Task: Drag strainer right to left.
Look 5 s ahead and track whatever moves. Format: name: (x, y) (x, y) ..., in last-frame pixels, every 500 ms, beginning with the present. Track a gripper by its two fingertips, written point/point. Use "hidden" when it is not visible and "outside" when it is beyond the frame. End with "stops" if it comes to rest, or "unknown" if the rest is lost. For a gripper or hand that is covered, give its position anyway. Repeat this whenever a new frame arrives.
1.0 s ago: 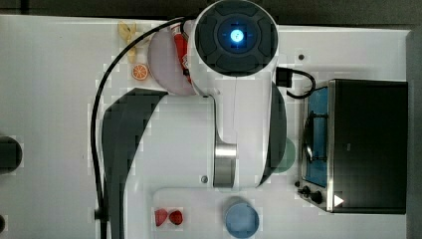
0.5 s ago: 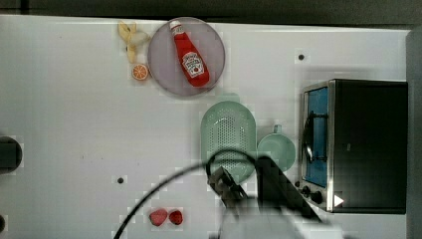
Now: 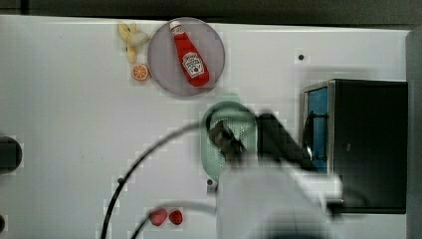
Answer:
green oval strainer: (228, 142) (228, 142) (228, 142) (227, 142) (219, 142) (208, 142) (184, 141) (161, 139) (146, 138) (131, 138) (106, 134)
gripper: (256, 176)/(225, 137) (233, 163)/(218, 134) (221, 154)/(214, 125) (210, 154)/(206, 127) (206, 162)/(203, 136) (193, 154)/(191, 128) (169, 158)/(167, 132) (145, 158)/(143, 132) (129, 156)/(127, 129) (114, 154)/(113, 127) (95, 150)/(95, 124)

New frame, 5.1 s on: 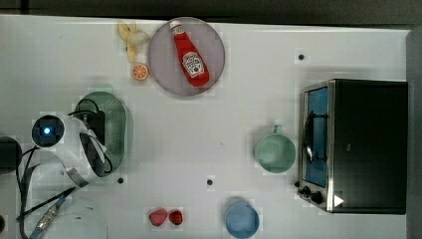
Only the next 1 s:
gripper: (94, 152)/(95, 125) (86, 148)/(85, 122) (78, 150)/(76, 122)

